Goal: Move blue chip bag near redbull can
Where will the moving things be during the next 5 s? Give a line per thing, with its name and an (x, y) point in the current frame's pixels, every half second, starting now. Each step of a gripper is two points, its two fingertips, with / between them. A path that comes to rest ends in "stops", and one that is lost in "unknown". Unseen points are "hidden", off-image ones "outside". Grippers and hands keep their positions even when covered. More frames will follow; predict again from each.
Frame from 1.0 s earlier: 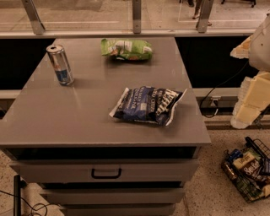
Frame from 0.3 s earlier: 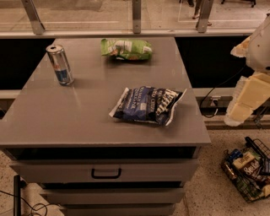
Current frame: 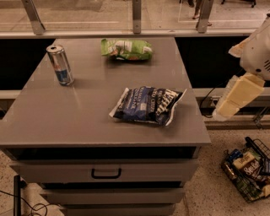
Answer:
blue chip bag: (147, 105) (147, 105) (147, 105) (147, 105) (147, 105) (147, 105) (147, 105) (147, 105) (146, 105) (143, 106) (142, 102)
robot gripper with cream fingers: (217, 117)/(230, 51) (201, 110)/(218, 52) (184, 108)/(199, 59) (181, 111)/(197, 61) (173, 119)/(192, 70) (163, 124)/(182, 76) (156, 126)/(174, 78) (149, 127)/(166, 80) (145, 129)/(159, 84) (142, 123)/(153, 90) (141, 113)/(151, 92)

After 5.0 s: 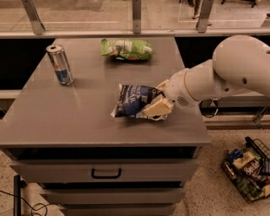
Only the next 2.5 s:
blue chip bag: (142, 102) (137, 88) (127, 77) (113, 73) (102, 71) (92, 70)
robot gripper with cream fingers: (141, 113)/(151, 92) (135, 98)/(147, 81) (125, 87)/(138, 71) (110, 82)/(122, 68) (99, 79)/(111, 66) (89, 77)/(102, 64)

